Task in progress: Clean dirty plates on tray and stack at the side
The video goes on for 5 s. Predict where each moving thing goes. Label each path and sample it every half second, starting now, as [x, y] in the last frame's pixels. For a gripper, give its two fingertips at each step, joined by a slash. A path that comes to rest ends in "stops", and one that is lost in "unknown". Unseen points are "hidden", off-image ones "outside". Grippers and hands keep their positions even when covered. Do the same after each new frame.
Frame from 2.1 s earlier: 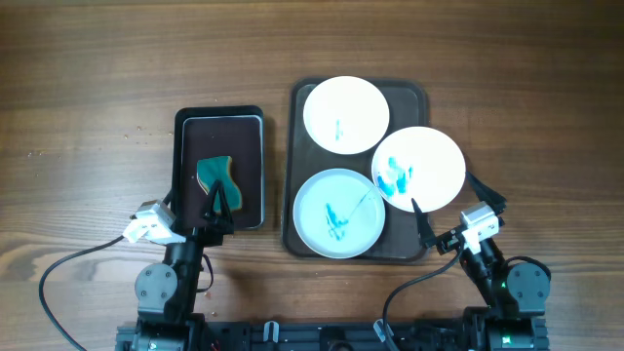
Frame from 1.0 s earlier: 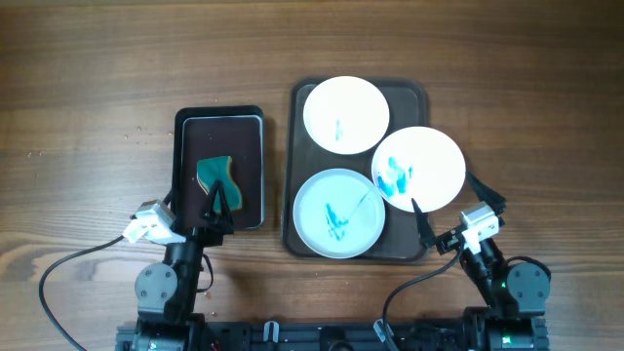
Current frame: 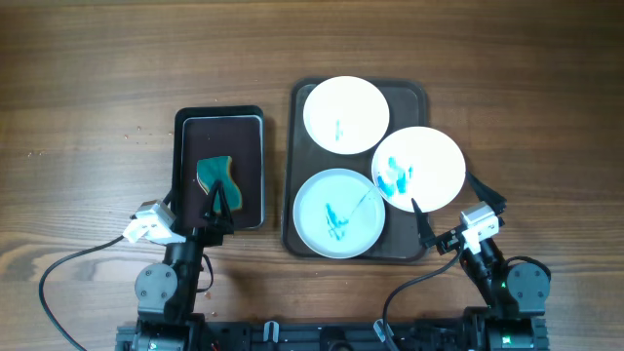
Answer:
robot's left gripper: [177, 190]/[217, 182] [177, 190]/[217, 182] [186, 188]/[226, 184] [182, 172]/[225, 177] [183, 148]/[230, 131] [202, 183]/[238, 169] [202, 178]/[234, 166] [223, 185]/[224, 184] [212, 175]/[235, 165] [226, 184]/[226, 184] [222, 171]/[222, 171]
robot's right gripper: [414, 199]/[464, 173] [414, 199]/[464, 173] [411, 200]/[461, 173] [412, 217]/[459, 174] [411, 184]/[451, 141] [402, 188]/[437, 177] [375, 214]/[405, 213] [370, 213]/[400, 212] [364, 212]/[406, 212] [364, 212]/[406, 212] [367, 211]/[410, 216]

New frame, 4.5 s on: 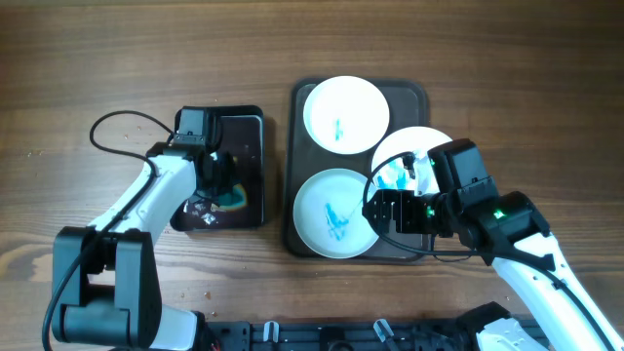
green and yellow sponge: [226, 183] [226, 184] [226, 184] [226, 184] [228, 186] [228, 186] [226, 181] [242, 170] [270, 159] [318, 187] [340, 204]
robot's left gripper: [226, 184]/[226, 184] [222, 171]/[222, 171] [219, 183]/[232, 179] [212, 171]/[235, 162] [211, 177]/[236, 168] [215, 190]/[239, 180] [229, 189]/[229, 189] [233, 154]/[233, 154] [270, 157]/[270, 157] [321, 181]/[321, 181] [348, 213]/[348, 213]
robot's right gripper: [364, 212]/[406, 212] [367, 211]/[410, 216] [368, 211]/[410, 216] [368, 211]/[410, 216] [368, 210]/[410, 216] [368, 210]/[410, 215] [371, 220]/[410, 227] [376, 229]/[392, 233] [377, 226]/[377, 227] [382, 220]/[382, 220] [382, 220]/[383, 220]

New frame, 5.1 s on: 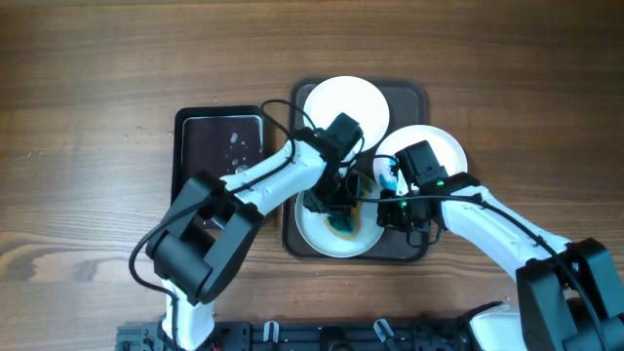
green and yellow sponge: [343, 207] [342, 200] [352, 210] [333, 211] [327, 198] [358, 197] [363, 204] [354, 201] [344, 198] [338, 188] [348, 198]
light blue plate: [340, 213] [342, 208] [341, 210] [338, 212] [339, 207] [343, 205] [342, 208] [340, 207] [339, 207] [345, 200] [345, 204]
robot's left gripper: [345, 213]/[345, 213] [324, 203]/[325, 203] [363, 220]/[364, 220] [323, 220]/[323, 220] [317, 195]/[318, 195] [371, 200]/[371, 200] [360, 216]/[360, 216] [365, 207]/[365, 207] [330, 200]/[330, 200] [328, 188]/[328, 188] [371, 197]/[372, 197]

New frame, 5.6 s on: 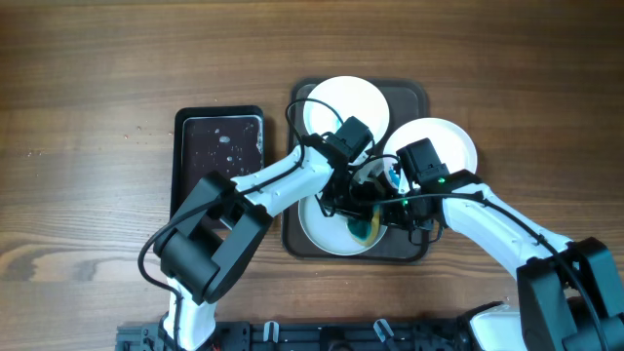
green and yellow sponge: [364, 215] [353, 201] [328, 189] [358, 184] [369, 205] [368, 200] [368, 194] [358, 186] [326, 182] [310, 185] [267, 171]
light blue plate: [343, 212] [340, 207] [337, 207] [343, 203] [342, 210] [343, 206] [344, 202] [343, 199] [339, 204] [337, 209] [339, 204]
robot's left gripper: [370, 218]/[370, 218] [356, 195]/[356, 195] [317, 189]/[317, 189] [359, 185]/[359, 185] [370, 206]/[370, 206] [371, 206]/[371, 206] [372, 197]/[372, 197] [355, 185]/[355, 185] [314, 177]/[314, 177] [306, 198]/[306, 198] [255, 165]/[255, 165]
robot's right gripper: [386, 218]/[386, 218] [385, 214]/[385, 214] [382, 217]/[382, 217] [385, 218]/[385, 218] [385, 218]/[385, 218] [386, 218]/[386, 218] [389, 214]/[389, 214] [386, 212]/[386, 212] [383, 214]/[383, 215] [382, 216]/[383, 216] [384, 205]/[384, 205]

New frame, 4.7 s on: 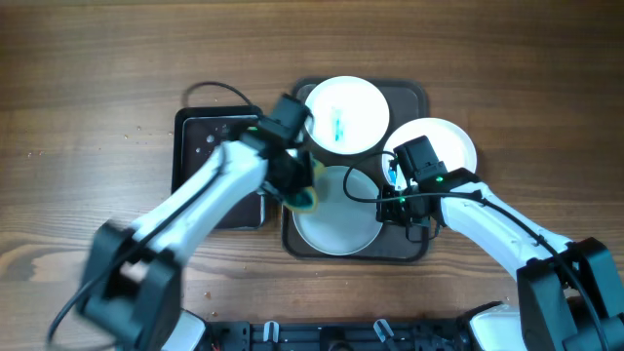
green and yellow sponge: [305, 185] [242, 161] [233, 180] [229, 188] stops
light blue plate: [337, 211] [340, 200] [344, 185] [329, 165] [245, 141] [227, 133] [232, 127] [234, 122] [233, 118] stops
robot's left gripper: [301, 186]/[301, 186] [235, 163]/[235, 163] [211, 177]/[243, 164] [182, 157]/[222, 138] [160, 170]/[204, 143] stops
robot's right gripper: [382, 214]/[383, 214] [384, 206]/[384, 206] [394, 188]/[394, 188] [376, 162]/[377, 162] [290, 134]/[290, 134] [262, 123]/[263, 123] [260, 114]/[260, 114] [255, 105]/[255, 105] [249, 96]/[249, 96] stops

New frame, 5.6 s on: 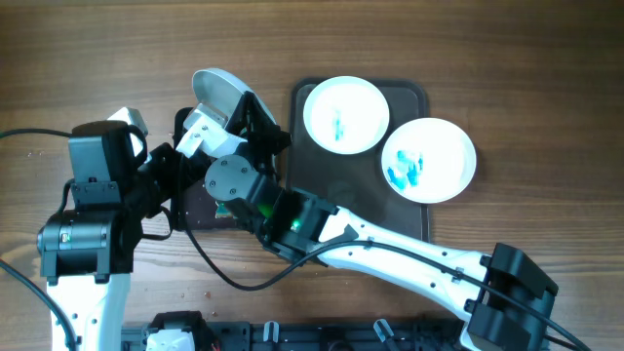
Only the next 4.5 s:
light blue plate: [232, 115] [265, 135] [299, 123] [444, 112] [548, 155] [506, 170] [480, 168] stops
white plate with blue smears: [429, 160] [429, 160] [429, 160] [429, 160] [429, 160] [428, 160] [426, 161] [425, 160] [420, 163] [409, 178]
robot's right gripper: [248, 94]/[248, 94] [294, 107]/[295, 107] [334, 90]/[335, 90] [513, 122]/[513, 123] [591, 195]/[591, 196] [518, 202]/[519, 202] [511, 157]/[530, 172] [466, 151]/[481, 157] [464, 182]/[464, 182] [433, 200]/[433, 201]

